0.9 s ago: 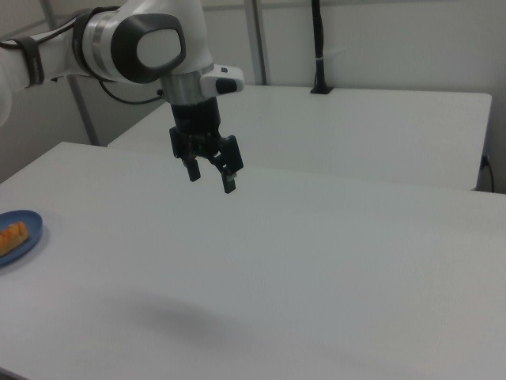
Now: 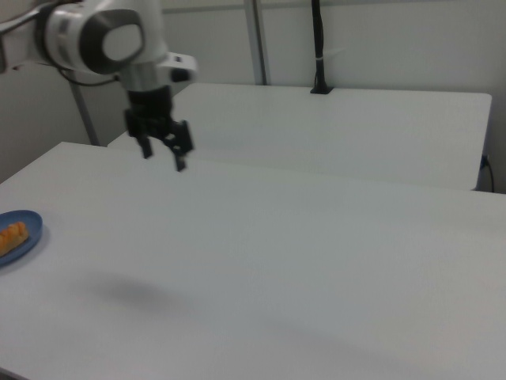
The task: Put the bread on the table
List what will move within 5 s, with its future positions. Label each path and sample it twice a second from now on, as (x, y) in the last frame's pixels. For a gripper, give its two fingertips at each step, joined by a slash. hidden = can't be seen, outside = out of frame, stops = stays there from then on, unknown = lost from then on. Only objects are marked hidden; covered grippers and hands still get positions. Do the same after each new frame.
golden bread loaf: (9, 240) (9, 240) (9, 240) (9, 240) (9, 240) (6, 212) (3, 172) (34, 146) (97, 169) (166, 218) (197, 248)
gripper: (183, 170)/(152, 158) (66, 152)/(39, 142) (14, 192)/outside (17, 235)/outside (20, 242)/(4, 234) (10, 224)/(4, 221) outside (28, 151)/(24, 150) (126, 159)/(121, 158) (203, 219)/(198, 217) (214, 261)/(209, 260)

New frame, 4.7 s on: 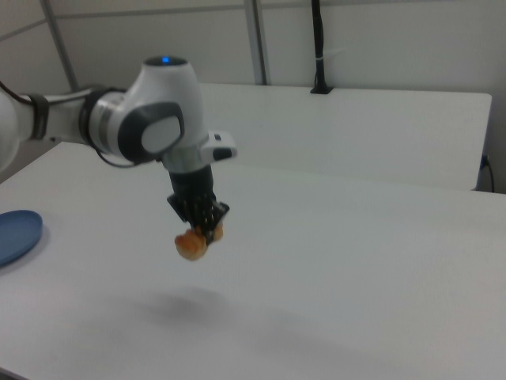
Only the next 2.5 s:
golden bread loaf: (198, 240) (196, 255) (195, 269) (194, 278) (196, 281) (197, 285)
gripper: (209, 242)/(204, 240) (214, 272)/(210, 271) (222, 286)/(201, 280) (228, 283)/(196, 275) (226, 278)/(194, 270) (194, 210)/(164, 203)

